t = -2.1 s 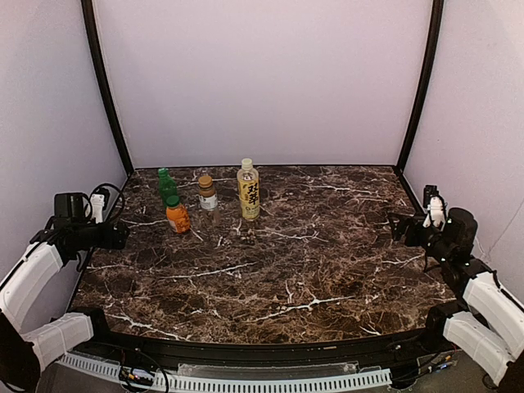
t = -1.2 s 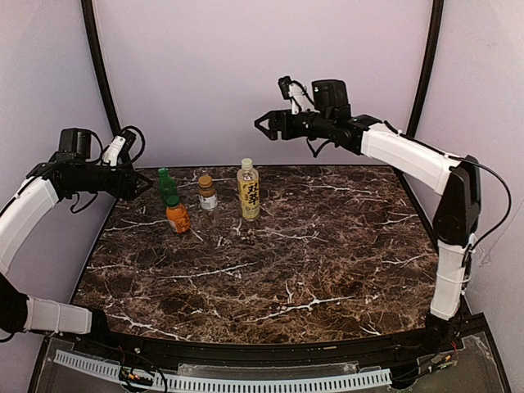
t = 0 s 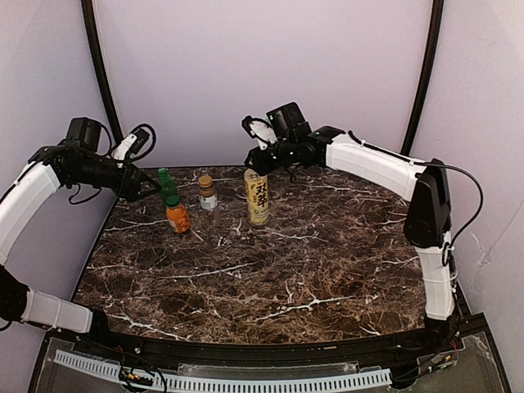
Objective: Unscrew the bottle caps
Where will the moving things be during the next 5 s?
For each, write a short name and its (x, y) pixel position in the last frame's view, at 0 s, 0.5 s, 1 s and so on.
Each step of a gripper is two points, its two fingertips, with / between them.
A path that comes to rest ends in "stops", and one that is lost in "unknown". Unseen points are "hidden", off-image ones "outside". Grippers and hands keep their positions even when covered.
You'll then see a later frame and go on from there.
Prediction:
yellow-labelled tea bottle: (257, 195) (237, 184) (215, 184) (213, 180) (205, 174) (185, 162) (182, 158) (182, 162) (182, 170) (185, 190) (190, 189)
cream bottle cap: (255, 161) (255, 143) (250, 141) (247, 138) (240, 138) (227, 146) (227, 148) (227, 153) (227, 163) (227, 181) (231, 176)
robot's left gripper: (147, 178)/(160, 188) (176, 156)/(182, 192) (211, 168)/(221, 197) (218, 181)/(225, 198) (209, 172)/(215, 188) (181, 148)/(187, 167) (181, 142)/(185, 161) (181, 140)/(186, 159) (183, 153)/(187, 173) (191, 189)/(192, 209) (194, 188)/(196, 208)
robot's right gripper: (247, 163)/(254, 159) (248, 119)/(252, 119) (239, 137)/(243, 138) (237, 135)/(240, 136) (240, 136)/(249, 139) (239, 132)/(254, 141) (225, 149)/(232, 155) (225, 147)/(229, 150) (224, 162)/(227, 162) (227, 189)/(228, 178) (234, 204)/(238, 164)

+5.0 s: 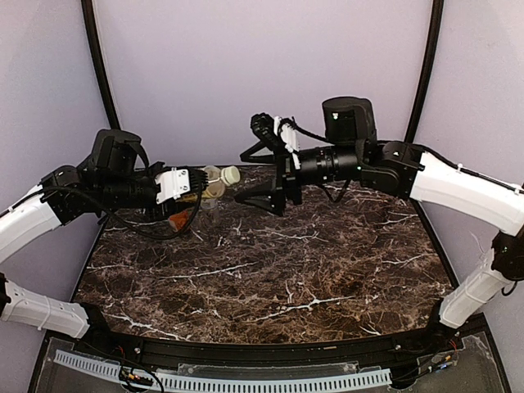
yellow-labelled tea bottle: (190, 188) (187, 166) (187, 165) (187, 175) (188, 191) (188, 207) (192, 192) (190, 179) (188, 169) (189, 183) (187, 213)
cream bottle cap: (231, 175) (227, 151) (227, 149) (227, 160) (227, 178) (228, 195) (231, 180) (228, 166) (226, 155) (226, 173) (225, 207)
robot's left gripper: (193, 184)/(195, 203) (182, 152)/(188, 169) (182, 152)/(188, 168) (183, 153)/(188, 168) (189, 182)/(192, 199) (192, 209)/(191, 226) (191, 184)/(194, 200) (183, 157)/(188, 172) (182, 156)/(187, 171) (188, 176)/(191, 191) (189, 221)/(187, 237)
robot's right gripper: (236, 197)/(242, 158) (226, 151)/(242, 154) (222, 142)/(229, 145) (222, 147)/(226, 149) (222, 176)/(225, 169) (225, 205)/(224, 189) (231, 180)/(239, 149) (218, 158)/(230, 158) (220, 152)/(226, 153) (221, 175)/(225, 168) (223, 220)/(221, 206)

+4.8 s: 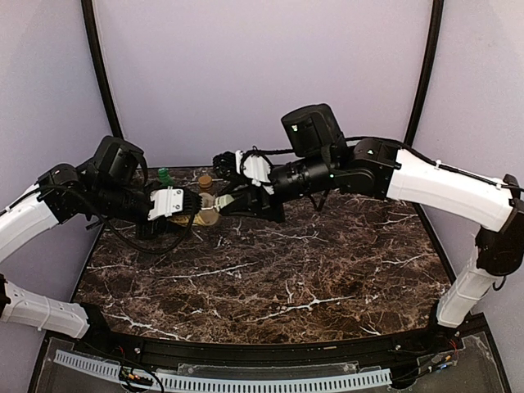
yellow-labelled tea bottle: (187, 210) (187, 218) (192, 210) (194, 187) (194, 173) (194, 172) (193, 172) (194, 204) (191, 207) (184, 207) (183, 206)
cream bottle cap: (224, 203) (226, 215) (229, 202) (229, 174) (228, 159) (228, 158) (227, 158) (248, 172) (315, 160) hidden (357, 241)
robot's left gripper: (189, 214)/(188, 230) (191, 226)/(188, 241) (194, 216)/(192, 232) (190, 179)/(194, 194) (188, 166)/(193, 181) (188, 165)/(193, 180) (188, 165)/(192, 179) (194, 194)/(195, 210) (193, 211)/(194, 226) (184, 211)/(187, 225) (184, 209)/(187, 224)
robot's right gripper: (221, 212)/(220, 199) (225, 229)/(219, 205) (229, 235)/(225, 180) (221, 164)/(237, 148) (222, 154)/(235, 152) (223, 151)/(232, 150) (223, 155)/(228, 154) (241, 183)/(241, 173) (298, 151)/(304, 145) (358, 227)/(365, 225) (354, 240)/(362, 239)

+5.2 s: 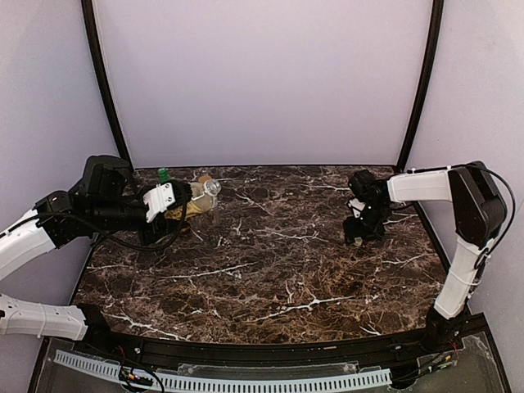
yellow-labelled tea bottle: (183, 205) (184, 205) (185, 205) (185, 205) (199, 206) (275, 196) (348, 191) (367, 194) (370, 196) stops
robot's left gripper: (184, 209)/(188, 224) (190, 210)/(192, 225) (192, 207)/(194, 222) (192, 207)/(193, 222) (188, 195)/(194, 232) (169, 191)/(179, 233) (145, 194)/(165, 223) (138, 188)/(162, 214) (138, 186)/(163, 212) (139, 186)/(163, 212) (135, 192)/(159, 214)
robot's right gripper: (347, 242)/(366, 239) (273, 164)/(281, 145) (207, 186)/(199, 154) (198, 186)/(194, 165) (198, 179)/(196, 169) (276, 160)/(278, 154) (351, 166)/(359, 164) (365, 164)/(373, 164) (369, 166)/(377, 167) (369, 169)/(384, 170) (366, 156)/(393, 159)

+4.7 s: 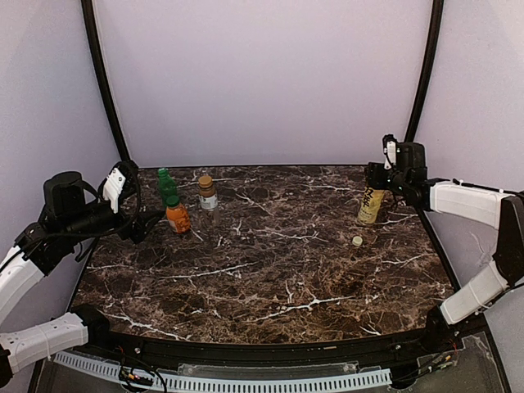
coffee bottle with brown cap: (208, 201) (208, 201) (208, 201) (208, 201) (207, 201) (203, 194) (198, 175) (184, 171) (175, 169) (177, 166) (172, 164)
robot's left gripper: (139, 186)/(163, 212) (116, 206)/(144, 217) (104, 226)/(130, 223) (107, 224)/(132, 222) (108, 224)/(133, 222) (110, 223)/(134, 222) (124, 220)/(143, 226) (156, 183)/(167, 209) (178, 185)/(183, 199) (180, 181)/(184, 193) (171, 176)/(178, 190)
robot's right gripper: (366, 170)/(386, 171) (360, 111)/(384, 115) (220, 148)/(242, 138) (194, 189)/(211, 178) (197, 186)/(211, 177) (199, 188)/(207, 182) (206, 171)/(212, 166) (181, 150)/(187, 144) (179, 145)/(184, 139) (181, 140)/(186, 135) (188, 151)/(196, 141)

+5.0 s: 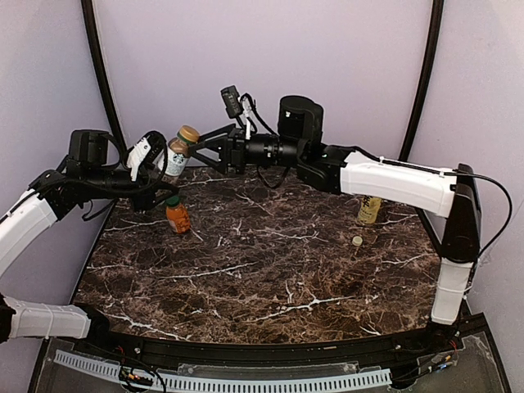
coffee bottle with brown cap: (172, 164) (165, 158) (168, 156) (169, 157) (169, 158) (169, 158) (172, 180) (176, 204) (178, 201) (174, 167) (172, 161)
robot's left gripper: (169, 176)/(177, 190) (153, 149)/(162, 167) (153, 144)/(161, 163) (154, 148)/(162, 167) (155, 148)/(162, 168) (155, 149)/(163, 168) (165, 177)/(170, 198) (172, 205)/(173, 226) (173, 200)/(174, 221) (162, 162)/(171, 181) (157, 152)/(166, 170)
robot's right gripper: (190, 151)/(198, 142) (197, 140)/(212, 137) (192, 148)/(203, 147) (194, 144)/(204, 143) (196, 146)/(203, 146) (197, 147)/(204, 147) (199, 173)/(202, 162) (203, 200)/(201, 182) (210, 216)/(211, 170) (212, 128)/(227, 123) (192, 135)/(204, 140)

